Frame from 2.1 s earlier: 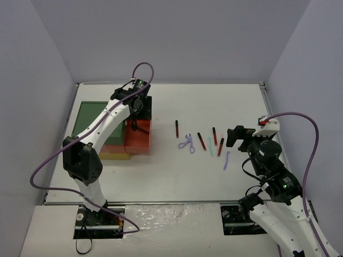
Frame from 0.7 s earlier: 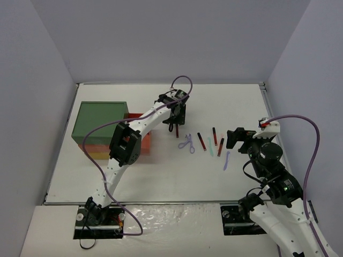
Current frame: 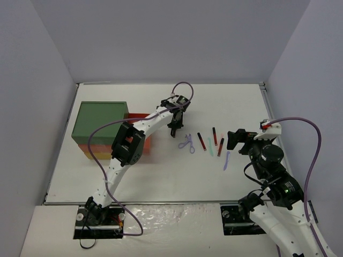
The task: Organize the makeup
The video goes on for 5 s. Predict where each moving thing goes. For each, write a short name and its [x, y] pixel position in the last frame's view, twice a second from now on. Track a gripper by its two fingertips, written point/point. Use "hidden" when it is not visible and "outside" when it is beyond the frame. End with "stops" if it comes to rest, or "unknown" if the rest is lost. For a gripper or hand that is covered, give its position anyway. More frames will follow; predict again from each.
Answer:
red lip gloss with black cap: [175, 129] [169, 117] [152, 119] [147, 130] [148, 134] stops
red lip gloss with black cap: [202, 141] [202, 141] [202, 141] [202, 141] [202, 141] [202, 141] [187, 130] [150, 118] [127, 135] [126, 140] [132, 140]
robot's left gripper: [176, 129]/[177, 129] [170, 118]/[171, 118] [142, 115]/[145, 115] [133, 113]/[148, 112] [102, 100]/[125, 99] [96, 119]/[118, 120] [91, 116]/[113, 116] [89, 117]/[112, 117] [90, 117]/[112, 116] stops
robot's right gripper: [228, 131]/[249, 133] [228, 132]/[249, 133] [219, 134]/[239, 133] [207, 139]/[224, 137] [201, 141]/[207, 140] [199, 141]/[203, 140] [196, 130]/[197, 130] [145, 111]/[146, 111] [149, 114]/[161, 112] [209, 123]/[219, 124] [211, 133]/[217, 134]

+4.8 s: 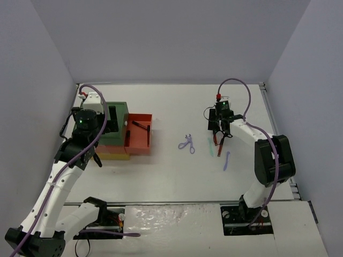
red lip gloss with black cap: [128, 140] [140, 140] [145, 139] stops
red lip gloss with black cap: [215, 136] [213, 135] [198, 129] [150, 131] hidden hidden [134, 131] [138, 132] [138, 132] [138, 132] [135, 132]
red lip gloss with black cap: [221, 147] [221, 147] [221, 147] [221, 147] [221, 147] [221, 147] [221, 147] [218, 144] [206, 128] [137, 118] [139, 132]
robot's right gripper: [212, 128]/[220, 128] [213, 132]/[214, 132] [197, 112]/[198, 112] [143, 109]/[146, 109] [162, 113]/[172, 113] [220, 135]/[227, 137] [221, 143]/[225, 144] [222, 143]/[223, 144] [210, 126]/[211, 126] [138, 110]/[139, 110] [137, 115]/[150, 113]

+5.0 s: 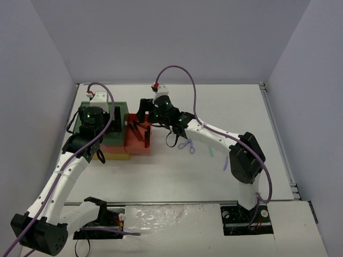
red lip gloss with black cap: [148, 135] [148, 135] [143, 135] [132, 135] hidden hidden hidden hidden hidden hidden hidden
red lip gloss with black cap: [146, 139] [146, 139] [141, 139] [129, 139] hidden hidden hidden hidden hidden hidden hidden
red drawer: [132, 134] [133, 134] [128, 134] [115, 134] [112, 134] stops
robot's left gripper: [96, 119]/[117, 119] [102, 118]/[122, 118] stops
robot's right gripper: [139, 114]/[152, 113] [165, 120]/[181, 119] [150, 130]/[164, 127] [136, 128]/[150, 124] [129, 129]/[141, 125] [132, 133]/[141, 129] [137, 132]/[140, 131] [135, 141]/[137, 139] [131, 145]/[133, 143] stops

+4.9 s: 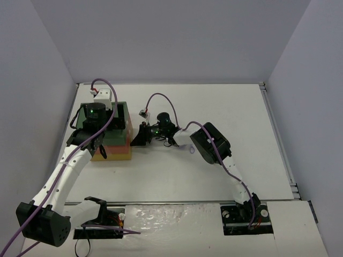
yellow drawer: [113, 141] [113, 141] [113, 141] [112, 141] [112, 141] [118, 141] [121, 141] [122, 141] [122, 141] [122, 141] [129, 141]
robot's right gripper: [132, 144]/[133, 143] [132, 140]/[133, 139] [132, 137]/[134, 135] [131, 140]/[132, 138] [131, 140]/[132, 139] [134, 139]/[135, 139] [148, 140]/[148, 140] [155, 140]/[158, 138] [131, 139]/[144, 132] [140, 134]/[155, 130] [148, 133]/[164, 129]

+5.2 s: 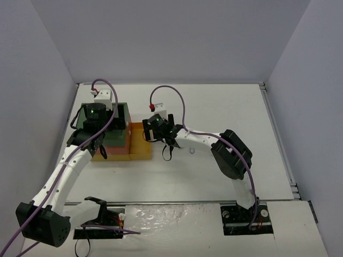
purple eyelash curler: [187, 143] [187, 143] [187, 143] [187, 143] [184, 141] [155, 122] [142, 139] stops
mint green eyebrow razor: [211, 147] [211, 147] [211, 147] [211, 147] [211, 147] [211, 147] [211, 147] [211, 147] [209, 147] [207, 147] [185, 138]
robot's left gripper: [102, 118]/[122, 118] [102, 118]/[122, 118] [96, 117]/[117, 118] [80, 124]/[103, 122] [74, 129]/[98, 127] [72, 133]/[95, 130] stops
robot's right gripper: [151, 133]/[167, 129] [156, 129]/[172, 126] [183, 136]/[199, 134] [188, 147]/[199, 146] [194, 145]/[194, 145] [157, 119]/[158, 119] [144, 133]/[152, 129] [194, 130]/[204, 130] [208, 142]/[215, 142] [207, 143]/[209, 143] [184, 132]/[185, 132]

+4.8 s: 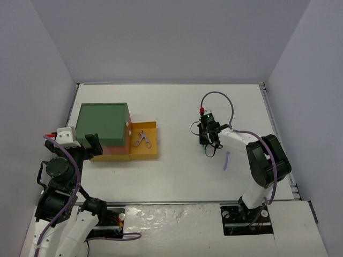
yellow drawer: [138, 141] [138, 141] [138, 141] [138, 141] [138, 141] [138, 141] [138, 141] [159, 141] [178, 141] stops
purple eyelash curler: [143, 139] [143, 139] [142, 139] [141, 139] [141, 139] [141, 139] [141, 139] [158, 138] [175, 137] stops
mint green eyebrow razor: [206, 147] [161, 129] [147, 144] [146, 150] [146, 150] [146, 150] [146, 150] [163, 151] [178, 152] stops
pink eyebrow razor: [219, 142] [219, 142] [219, 142] [219, 142] [220, 141] [204, 138] [164, 135] [156, 143] [169, 148] stops
robot's right gripper: [202, 142]/[203, 142] [153, 120]/[154, 120] [160, 128]/[171, 127] [218, 127]/[230, 131] [219, 138]/[224, 139] [213, 137]/[214, 137] [150, 118]/[150, 118] [154, 128]/[165, 127] [204, 131]/[216, 133] [223, 143]/[233, 147] [225, 155]/[232, 157]

